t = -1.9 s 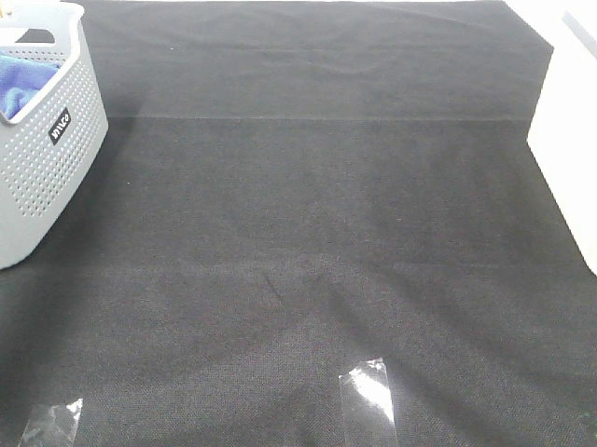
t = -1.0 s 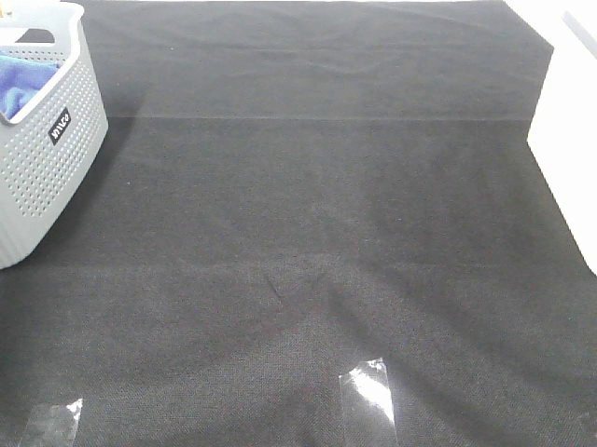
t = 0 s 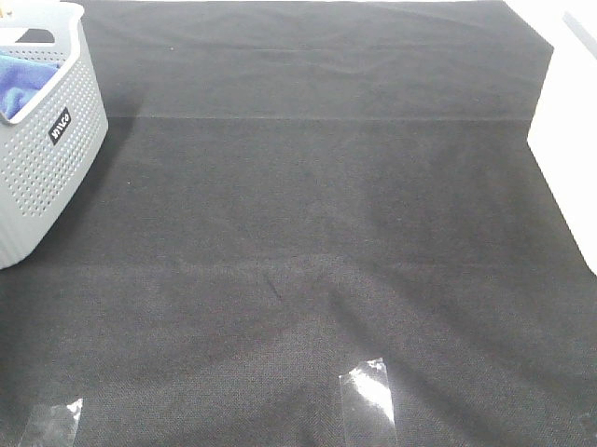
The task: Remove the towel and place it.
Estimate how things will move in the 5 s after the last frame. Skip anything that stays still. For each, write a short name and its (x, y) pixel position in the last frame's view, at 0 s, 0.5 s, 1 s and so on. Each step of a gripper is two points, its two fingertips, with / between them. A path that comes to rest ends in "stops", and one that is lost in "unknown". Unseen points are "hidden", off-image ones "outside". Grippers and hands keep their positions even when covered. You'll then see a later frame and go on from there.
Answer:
blue towel: (17, 86) (17, 86) (17, 84) (16, 82) (20, 64) (72, 59) (152, 73) (188, 74) (189, 76) (196, 91) (208, 97)
right gripper: outside outside outside outside outside outside (391, 76)/(413, 26) (282, 128)/(306, 80) (266, 148)/(284, 103) (276, 145)/(282, 130) outside

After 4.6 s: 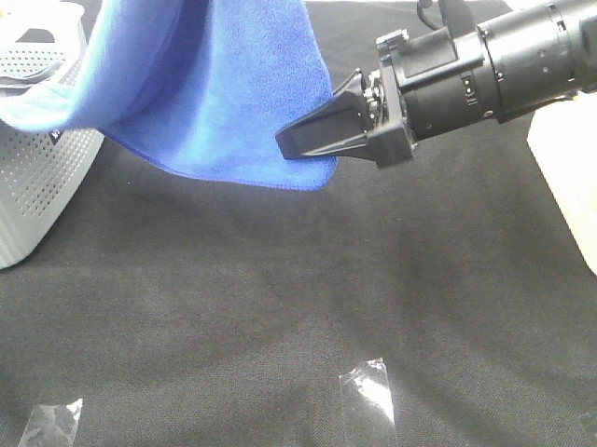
blue towel: (198, 95) (211, 98) (224, 101) (334, 81) (309, 67) (316, 56) (312, 60) (303, 69) (294, 71) (294, 73) (306, 75)

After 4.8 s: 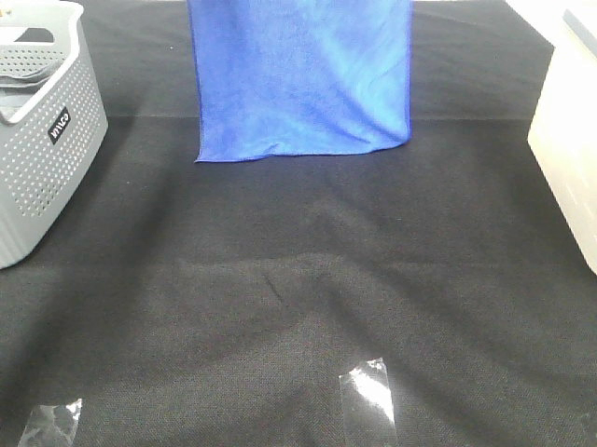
blue towel: (303, 75) (310, 74) (316, 74) (319, 73) (281, 86) (291, 112) (307, 175) (300, 277) (301, 308) (304, 321) (304, 322)
right gripper: outside outside outside outside outside (558, 26)/(563, 20) (571, 117)/(576, 110) (554, 299)/(559, 291) outside outside outside

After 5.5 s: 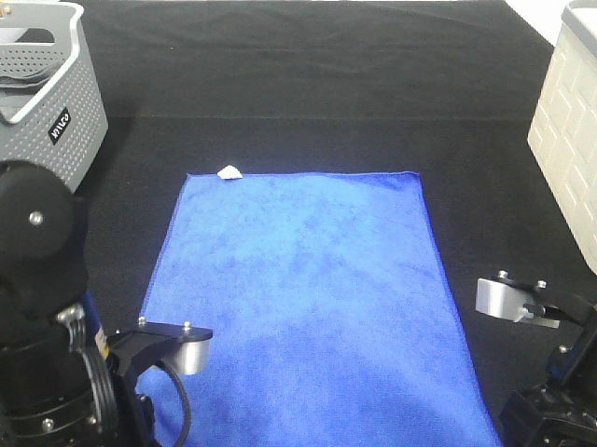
left gripper: outside (203, 416)/(101, 402) (163, 230)/(90, 222) (163, 158)/(100, 155) (191, 175)/(138, 178) (202, 186)/(152, 190) (223, 190)/(175, 192) (240, 194)/(205, 193) (230, 195)/(213, 193) (226, 193)/(214, 193) (221, 192)/(215, 192)
right gripper: outside (494, 345)/(571, 343) (491, 215)/(560, 222) (436, 126)/(503, 136) (413, 165)/(474, 174) (400, 185)/(458, 192) (372, 190)/(433, 190) (349, 195)/(411, 188) (356, 194)/(407, 188) (371, 193)/(400, 189) (386, 192)/(393, 190)

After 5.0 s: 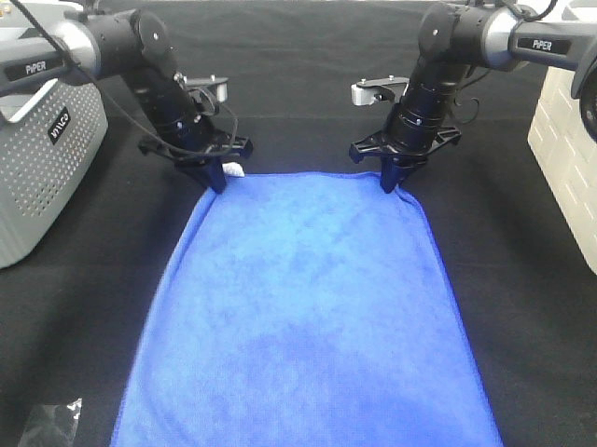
blue towel: (306, 322) (310, 302) (314, 283) (315, 273) (314, 278) (313, 292) stops
left gripper: (221, 192)/(215, 192) (226, 147)/(220, 147) (230, 102)/(224, 102) (233, 83)/(226, 83) (235, 101)/(229, 101) (239, 116)/(232, 116) (240, 123)/(234, 123) (241, 132)/(234, 132) stops
right gripper: (386, 192)/(393, 190) (385, 141)/(392, 140) (384, 91)/(390, 91) (383, 77)/(390, 77) (381, 97)/(388, 97) (377, 114)/(383, 114) (373, 116)/(380, 116) (371, 117)/(377, 117) (364, 134)/(370, 134) (379, 127)/(385, 127) (384, 119)/(391, 119)

